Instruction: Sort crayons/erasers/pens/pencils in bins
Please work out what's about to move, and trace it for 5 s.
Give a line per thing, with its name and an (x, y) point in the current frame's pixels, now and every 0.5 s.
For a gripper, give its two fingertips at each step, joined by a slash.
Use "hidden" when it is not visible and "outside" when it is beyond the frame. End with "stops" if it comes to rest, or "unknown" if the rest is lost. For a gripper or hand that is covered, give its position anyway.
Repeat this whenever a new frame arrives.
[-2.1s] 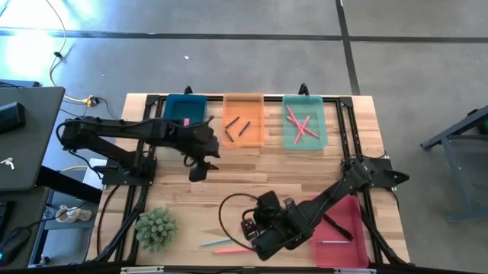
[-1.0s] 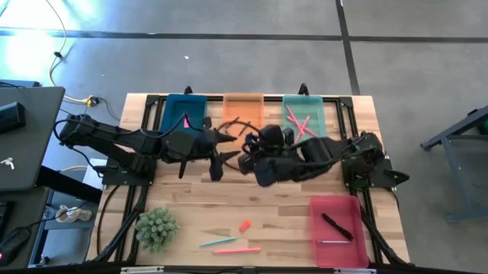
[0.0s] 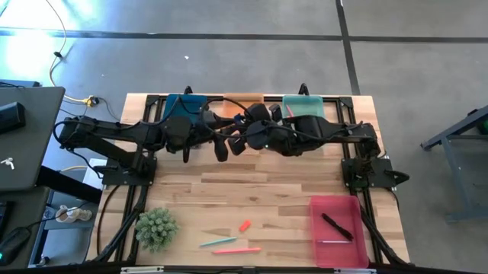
blue eraser: (237, 119) (236, 118) hidden hidden hidden hidden hidden hidden hidden hidden (189, 135)
robot's left gripper: (239, 119)/(241, 123) (239, 120)/(239, 121) (234, 112)/(234, 113) (213, 105)/(213, 105) (194, 116)/(194, 116) (188, 125)/(188, 125) (190, 132)/(190, 132) (188, 132)/(190, 133) (188, 129)/(192, 132) (192, 119)/(196, 123) (188, 118)/(191, 122)
robot's right gripper: (236, 122)/(239, 120) (234, 123)/(238, 120) (234, 118)/(242, 109) (250, 105)/(257, 95) (249, 115)/(254, 105) (246, 120)/(251, 111) (240, 137)/(246, 128) (235, 154)/(241, 146) (235, 167)/(241, 158) (236, 179)/(241, 169) (244, 214)/(246, 203)

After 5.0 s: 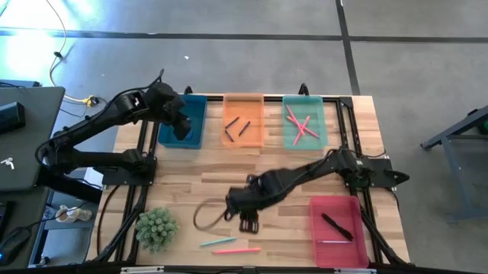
pink pencil: (237, 250) (237, 250) (237, 250) (237, 249) (237, 247) (237, 246) (239, 250) (243, 251) (240, 236) (238, 211) (239, 181)
robot's right gripper: (244, 214)/(246, 203) (259, 246)/(257, 234) (258, 257)/(256, 246) (258, 259)/(257, 247) (257, 254)/(256, 244) (259, 250)/(258, 248) (258, 252)/(258, 251) (261, 254)/(261, 254) (256, 245)/(256, 245) (251, 223)/(251, 222) (253, 187)/(253, 186)

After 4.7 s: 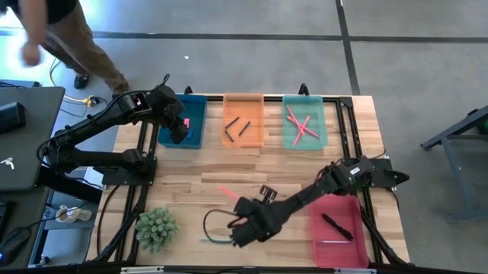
pink pencil: (239, 199) (239, 169) (264, 147) (289, 126) (303, 113) (300, 116) (300, 120) stops
robot's left gripper: (183, 122)/(186, 126) (183, 122)/(186, 126) (184, 121)/(187, 125) (190, 115)/(192, 120) (192, 112)/(195, 116) (192, 112)/(196, 116) (196, 119)/(201, 125) (212, 141)/(216, 149) (216, 173)/(217, 182) (215, 188)/(215, 198) (217, 202)/(215, 213)
robot's right gripper: (252, 207)/(252, 207) (254, 178)/(254, 177) (279, 156)/(279, 156) (304, 137)/(305, 137) (313, 126)/(313, 126) (313, 129)/(313, 129) (310, 134)/(311, 134) (308, 132)/(312, 129) (305, 118)/(310, 115) (301, 130)/(306, 128) (296, 148)/(301, 147)

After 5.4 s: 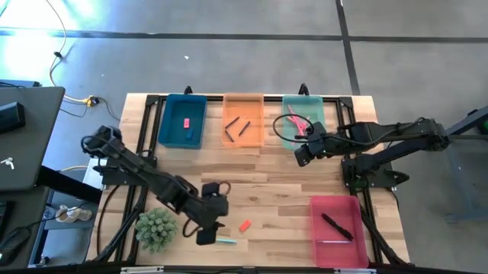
light blue pen: (218, 240) (218, 240) (218, 240) (218, 240) (218, 240) (221, 238) (226, 235) (246, 236) (268, 235) (285, 228) (291, 222)
robot's left gripper: (225, 212)/(224, 224) (225, 227)/(225, 238) (221, 233)/(221, 244) (218, 233)/(218, 244) (216, 235)/(216, 242) (217, 239)/(217, 240) (224, 237)/(224, 237) (244, 238)/(244, 238) (269, 236)/(269, 236) (287, 232)/(287, 232) (291, 224)/(291, 224)
robot's right gripper: (297, 152)/(302, 149) (298, 152)/(303, 149) (298, 152)/(303, 149) (299, 152)/(303, 149) (299, 152)/(304, 149) (303, 152)/(307, 149) (305, 176)/(307, 171) (309, 195)/(309, 188) (308, 215)/(306, 208) (310, 220)/(307, 211) (303, 218)/(302, 209)

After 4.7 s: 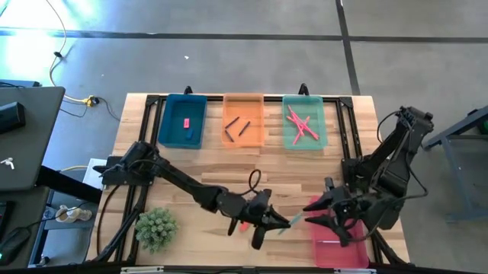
light blue pen: (290, 224) (291, 220) (293, 217) (294, 213) (294, 213) (298, 215) (315, 217) hidden hidden hidden (335, 242)
robot's left gripper: (290, 226)/(290, 226) (291, 224)/(291, 224) (294, 218)/(294, 218) (295, 215)/(295, 215) (295, 215)/(295, 215) (293, 212)/(293, 218) (285, 216)/(285, 223) (276, 220)/(276, 226) (262, 210)/(262, 216) (254, 215)/(255, 220) (251, 216)/(254, 226)
robot's right gripper: (306, 220)/(304, 212) (302, 215)/(301, 207) (302, 214)/(301, 205) (294, 211)/(295, 203) (294, 208)/(294, 206) (295, 210)/(295, 209) (310, 213)/(310, 212) (330, 214)/(330, 213) (331, 221)/(332, 220) (334, 225)/(336, 223) (334, 223)/(338, 217)

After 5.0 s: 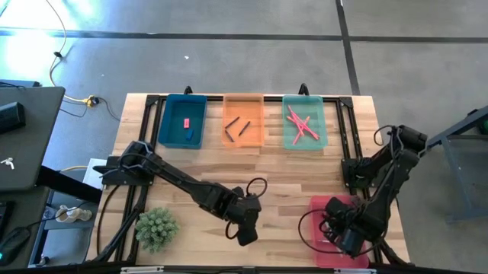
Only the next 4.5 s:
robot's left gripper: (251, 216)/(254, 226) (243, 218)/(249, 228) (243, 221)/(249, 230) (241, 221)/(246, 230) (239, 218)/(242, 228) (241, 222)/(242, 225) (245, 224)/(245, 226) (252, 212)/(253, 215) (246, 170)/(247, 173) (216, 134)/(218, 136)
robot's right gripper: (334, 223)/(338, 217) (333, 213)/(338, 207) (332, 211)/(337, 206) (332, 211)/(337, 205) (332, 211)/(337, 206) (331, 211)/(337, 206) (329, 211)/(335, 206) (329, 211)/(334, 206) (330, 212)/(334, 206) (328, 204)/(332, 198)

